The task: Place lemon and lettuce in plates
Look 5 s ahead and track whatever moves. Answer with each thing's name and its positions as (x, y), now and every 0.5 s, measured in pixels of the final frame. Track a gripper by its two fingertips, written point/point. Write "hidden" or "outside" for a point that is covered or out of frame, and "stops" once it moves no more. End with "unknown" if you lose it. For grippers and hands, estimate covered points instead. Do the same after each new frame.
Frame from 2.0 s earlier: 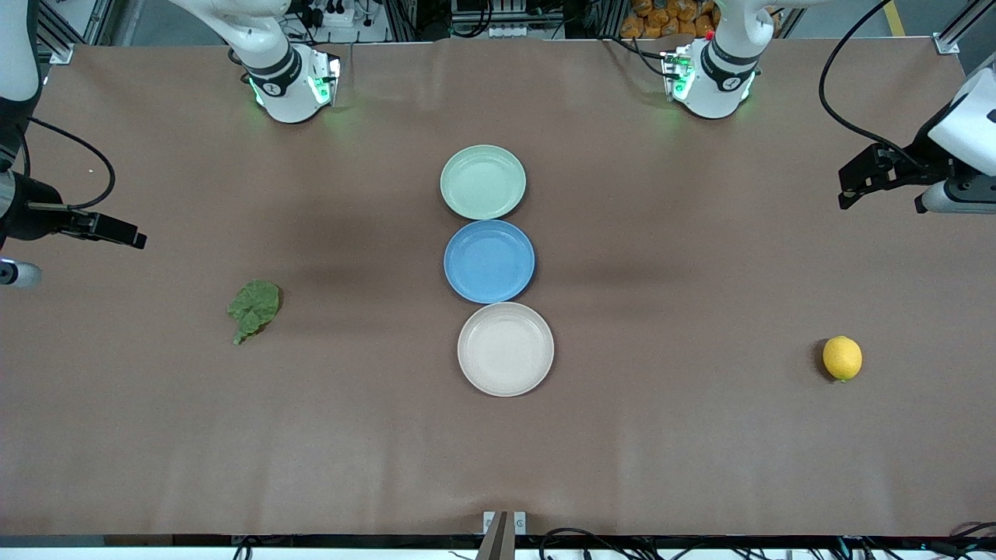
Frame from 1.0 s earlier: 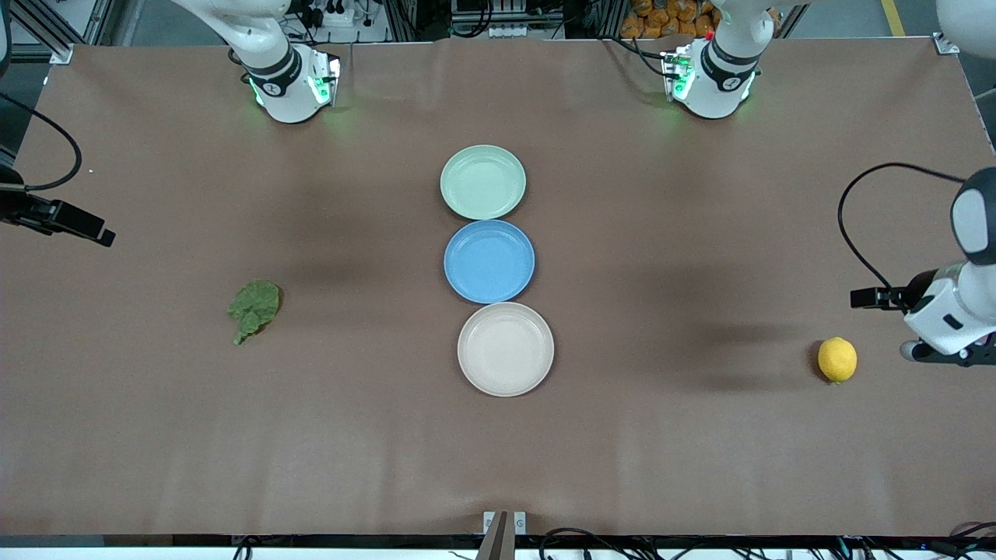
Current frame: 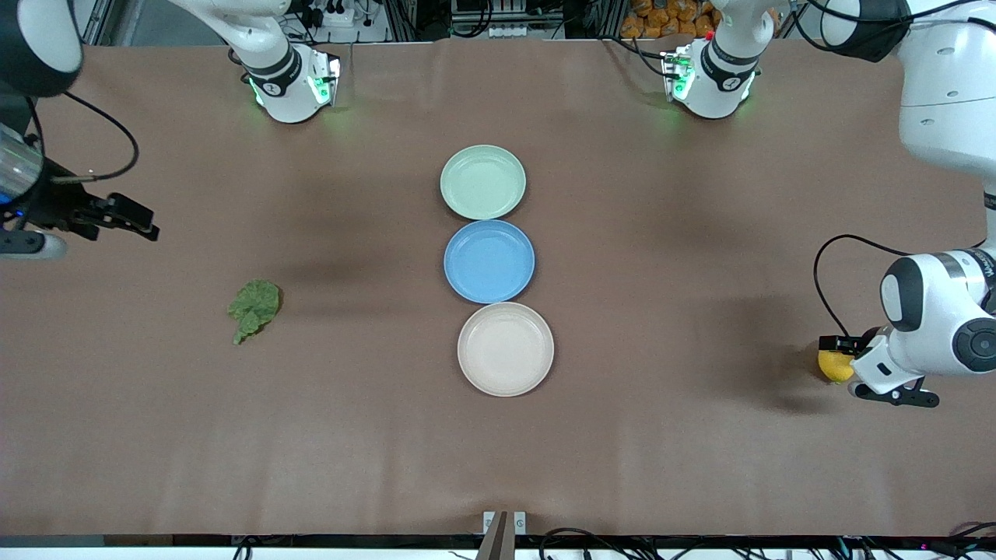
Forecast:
yellow lemon: (836, 362) (837, 365) (826, 376) (805, 389) (780, 350) (731, 323) (672, 318) (625, 316) (602, 318) stops
green lettuce leaf: (254, 310) (254, 310) (254, 310) (254, 310) (250, 309) (245, 305) (241, 300) (235, 293) (233, 282) (253, 269) (300, 257)
robot's left gripper: (827, 348)/(875, 353) (824, 352)/(857, 356) (812, 364)/(844, 369) (788, 381)/(822, 388) (772, 332)/(806, 340) (687, 301)/(719, 306) (630, 296)/(662, 296) (602, 303)/(634, 303) (584, 308)/(614, 306) stops
robot's right gripper: (98, 234)/(153, 234) (152, 264)/(200, 265) (200, 292)/(241, 293) (225, 310)/(261, 310) (244, 315)/(260, 315) (252, 315)/(253, 315) (241, 309)/(242, 309) (234, 302)/(234, 302) (226, 291)/(227, 291) (247, 279)/(248, 279) (297, 267)/(298, 267)

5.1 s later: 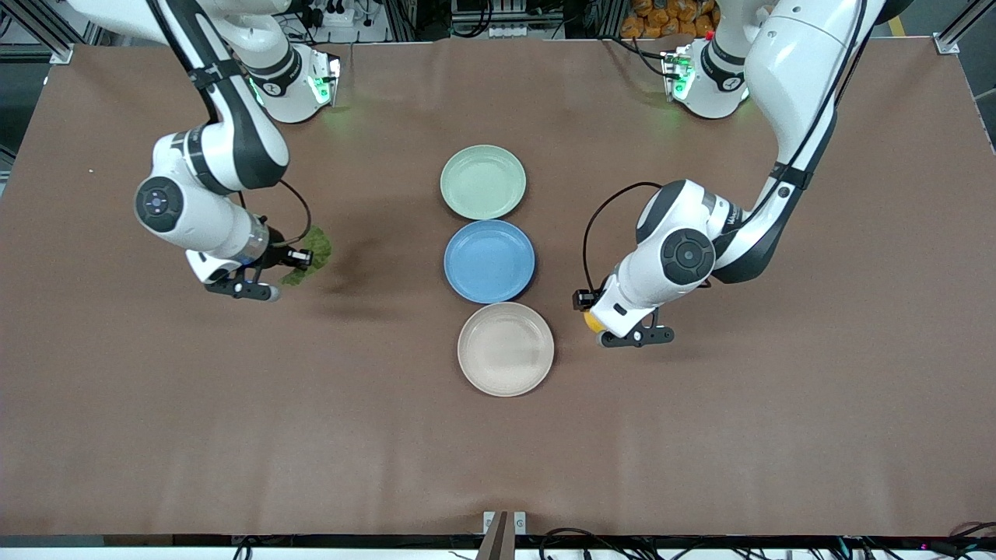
yellow lemon: (601, 319) (599, 320) (599, 322) (598, 322) (598, 323) (582, 336) (553, 344) (528, 347) stops
green lettuce leaf: (307, 255) (360, 233) (420, 212) (461, 185) (480, 168) (483, 175) stops
robot's left gripper: (582, 308)/(612, 306) (582, 310)/(612, 307) (580, 313)/(610, 309) (579, 314)/(609, 310) (579, 315)/(609, 311) (569, 325)/(599, 319) (523, 343)/(549, 334) (507, 344)/(541, 333) (518, 356)/(555, 344) (613, 373)/(654, 358) (689, 345)/(734, 325)
robot's right gripper: (305, 264)/(306, 264) (359, 239)/(360, 240) (417, 226)/(418, 226) (463, 193)/(464, 193) (479, 172)/(481, 172) (465, 172)/(489, 180) (423, 185)/(458, 201) (347, 199)/(385, 223) (272, 224)/(308, 252) (190, 238)/(235, 258) (124, 232)/(179, 244)

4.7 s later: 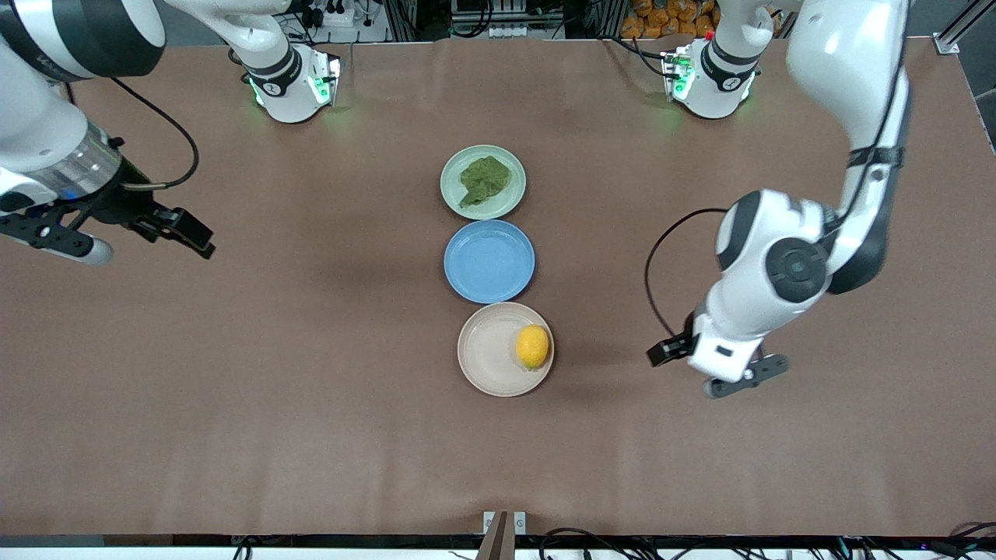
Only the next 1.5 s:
robot's left gripper: (655, 362)/(698, 345) (701, 330)/(746, 310) (771, 269)/(822, 257) (830, 225)/(892, 219)
robot's right gripper: (159, 238)/(209, 253) (102, 229)/(160, 240) (69, 221)/(129, 231) (62, 217)/(124, 225)

